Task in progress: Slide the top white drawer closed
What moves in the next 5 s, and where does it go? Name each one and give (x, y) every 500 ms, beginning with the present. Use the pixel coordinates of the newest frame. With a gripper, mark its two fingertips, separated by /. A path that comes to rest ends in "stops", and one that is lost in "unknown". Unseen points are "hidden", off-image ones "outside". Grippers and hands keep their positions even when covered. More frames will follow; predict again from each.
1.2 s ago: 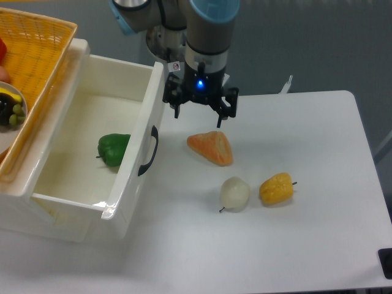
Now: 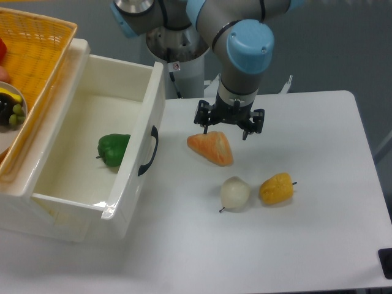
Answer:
white drawer with black handle: (102, 143) (102, 143) (102, 143) (102, 143) (102, 143) (102, 143) (101, 143) (100, 143) (96, 143) (90, 141) (86, 140)
green bell pepper: (115, 149) (115, 149) (115, 149) (115, 149) (115, 149) (115, 149) (114, 149) (114, 149) (110, 149) (104, 148) (100, 147)
gripper: (241, 137)/(206, 131) (238, 140)/(203, 135) (231, 158)/(197, 159) (217, 166)/(184, 165) (207, 171)/(174, 169) (205, 171)/(172, 167) (202, 171)/(169, 167) (197, 172)/(164, 167) (193, 172)/(160, 167) (187, 172)/(154, 166) (183, 171)/(149, 164)

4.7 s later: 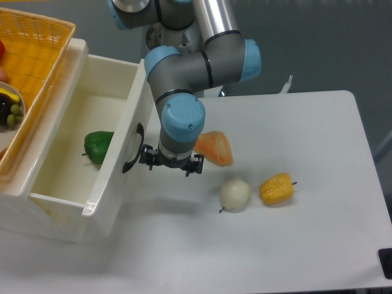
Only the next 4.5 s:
white drawer with black handle: (88, 140) (85, 140) (82, 138) (75, 137) (67, 135) (59, 133) (51, 132) stops
green bell pepper: (101, 147) (99, 146) (96, 145) (88, 143) (81, 142) (72, 140) (64, 139) stops
gripper: (183, 171)/(150, 165) (181, 171)/(148, 164) (177, 170)/(144, 163) (171, 167)/(138, 160) (162, 166)/(129, 158) (154, 166)/(121, 157) (145, 166)/(113, 156) (143, 167)/(110, 156) (148, 168)/(116, 158) (207, 165)/(174, 154)

